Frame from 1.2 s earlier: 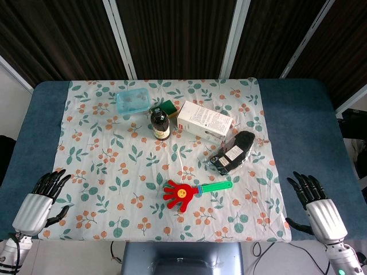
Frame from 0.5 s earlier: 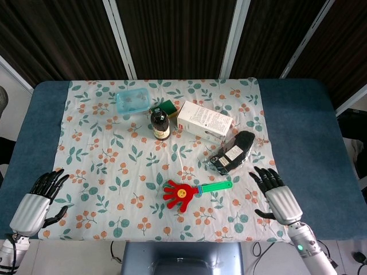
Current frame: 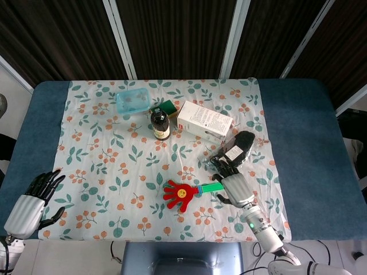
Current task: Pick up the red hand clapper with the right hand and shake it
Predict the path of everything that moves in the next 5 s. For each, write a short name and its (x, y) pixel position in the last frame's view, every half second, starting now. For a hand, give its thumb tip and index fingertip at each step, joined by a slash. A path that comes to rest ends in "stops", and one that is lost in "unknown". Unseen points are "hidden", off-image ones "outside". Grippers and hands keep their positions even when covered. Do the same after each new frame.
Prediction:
red hand clapper with green handle: (195, 192) (195, 192) (195, 192) (192, 192) (186, 193) (184, 194) (193, 189) (191, 194) (193, 192) (191, 194) (191, 198)
right robot hand: (217, 195)/(212, 179) (210, 193)/(206, 182) (207, 193)/(204, 184) (203, 193)/(201, 185) (198, 194)/(196, 186) (198, 198)/(197, 188) (206, 195)/(206, 185) (205, 198)/(204, 188) (206, 198)/(206, 187) (203, 198)/(203, 189) (205, 199)/(201, 181)

